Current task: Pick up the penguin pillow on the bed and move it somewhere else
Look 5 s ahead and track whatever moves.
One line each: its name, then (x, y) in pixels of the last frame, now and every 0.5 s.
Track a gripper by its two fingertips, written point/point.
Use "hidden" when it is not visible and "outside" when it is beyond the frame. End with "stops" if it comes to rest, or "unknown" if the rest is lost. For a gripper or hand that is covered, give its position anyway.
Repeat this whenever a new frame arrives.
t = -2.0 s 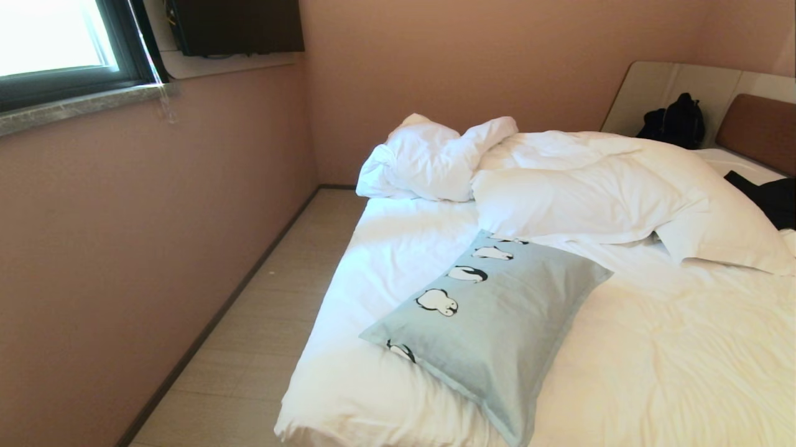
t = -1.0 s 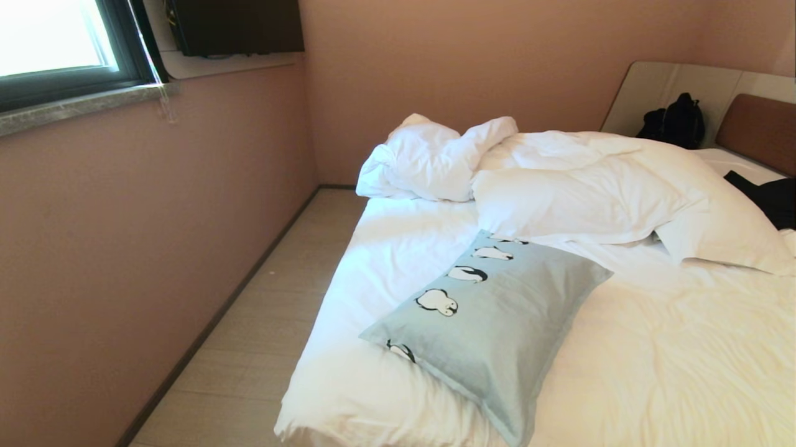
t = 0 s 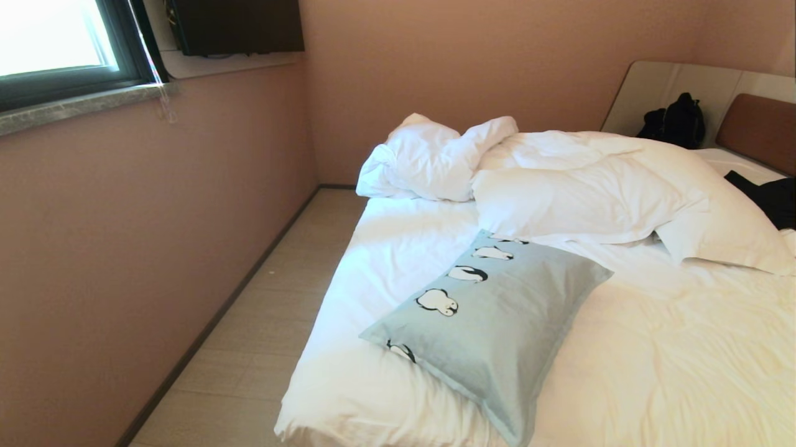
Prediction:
blue penguin pillow: (494, 320) (494, 320) (494, 320) (494, 320) (494, 320) (494, 320) (493, 319) (492, 319) (492, 316) (492, 311) (499, 295)
robot's right gripper: outside (665, 283)/(665, 283) (595, 293)/(595, 293) (566, 300)/(569, 301) (542, 310)/(565, 324) (520, 314)/(553, 329) (508, 311)/(544, 327) (500, 315)/(537, 330) (506, 317)/(527, 325) (514, 311)/(515, 311) (522, 257)/(522, 257)

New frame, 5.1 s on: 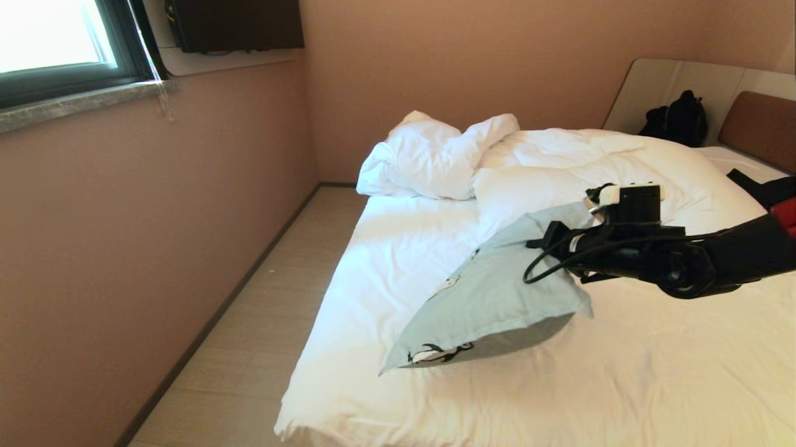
blue penguin pillow: (502, 288) (517, 272) (526, 273) (534, 279) (538, 282) (539, 278) (551, 273) (566, 271) (577, 267) (580, 264) (583, 264)
robot's right gripper: (525, 240)/(525, 240) (549, 202)/(549, 202) (566, 180)/(566, 181) (564, 191)/(564, 191) (545, 192)/(545, 192) (546, 189)/(546, 189) (561, 183)/(561, 183) (569, 180)/(569, 180) (572, 177)/(572, 177) (577, 173)/(577, 173) (579, 170)/(579, 171)

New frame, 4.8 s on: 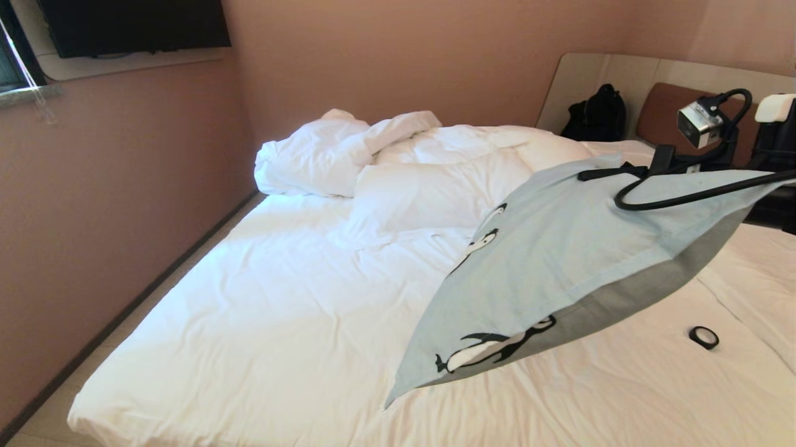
blue penguin pillow: (581, 263) (586, 268) (566, 299) (562, 301) (558, 302) (558, 300) (612, 261) (655, 253) (665, 230) (661, 198) (664, 220)
robot's right gripper: (578, 171)/(578, 171) (578, 169)/(578, 169) (549, 181)/(549, 181) (539, 187)/(539, 187) (539, 188)/(539, 188) (550, 183)/(550, 183) (612, 167)/(612, 167) (673, 176)/(673, 176) (681, 161)/(681, 161) (684, 120)/(684, 120) (683, 161)/(683, 161)

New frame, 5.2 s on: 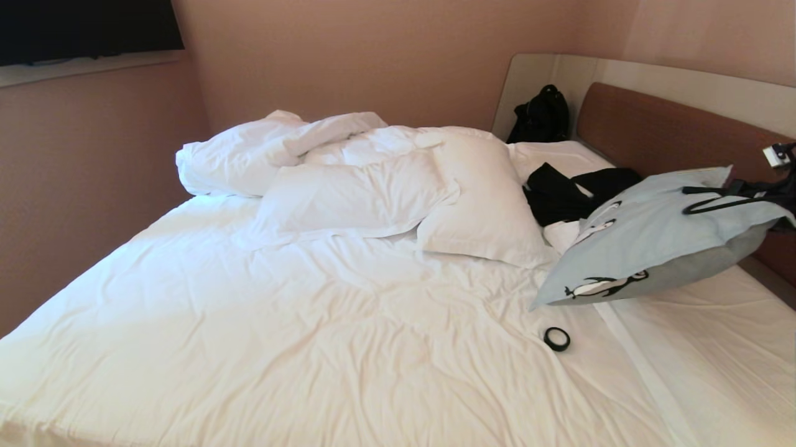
blue penguin pillow: (665, 238) (681, 242) (692, 241) (694, 249) (680, 298) stops
robot's right gripper: (682, 182)/(682, 182) (704, 187)/(704, 187) (728, 185)/(728, 185) (733, 184)/(738, 185) (739, 171)/(764, 175) (683, 156)/(708, 167) (631, 166)/(636, 168) (647, 179)/(648, 179) (698, 173)/(698, 173) (698, 226)/(698, 226) (704, 284)/(705, 284)

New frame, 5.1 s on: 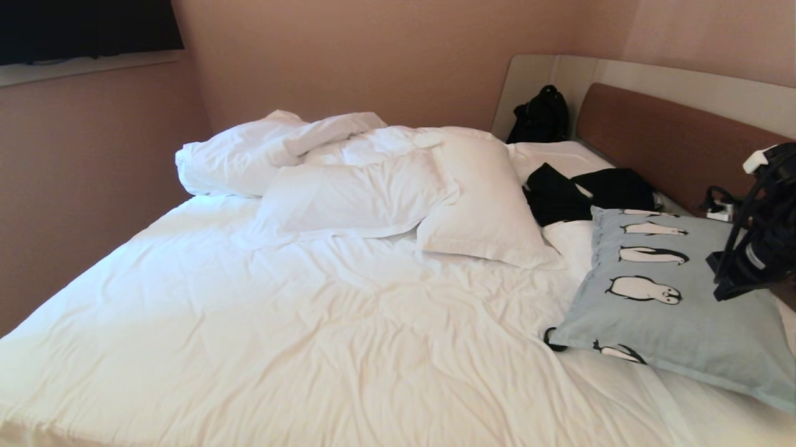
blue penguin pillow: (680, 298) (680, 298) (681, 298) (683, 298) (684, 295) (686, 293) (703, 286) (715, 278) (728, 270) (740, 264) (733, 272)
robot's right gripper: (708, 288)/(708, 288) (704, 353)/(747, 351) (665, 344)/(723, 346) (655, 320)/(716, 328) (646, 307)/(701, 317) (660, 302)/(685, 308) (702, 283)/(703, 283) (761, 269)/(762, 269) outside outside outside

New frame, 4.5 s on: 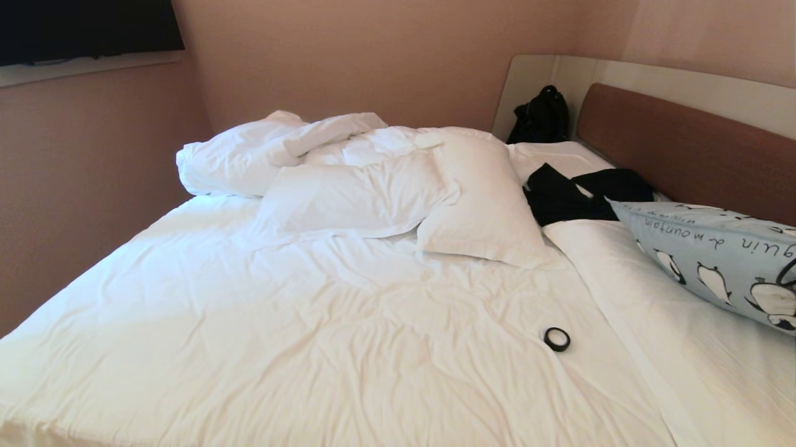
blue penguin pillow: (740, 263) (733, 271) (726, 279) (720, 288) (718, 297) stops
robot's right gripper: outside outside outside (777, 305)/outside outside (757, 248)/outside (679, 278)/(705, 279) (684, 303)/(684, 303) (710, 308)/(710, 308) outside outside

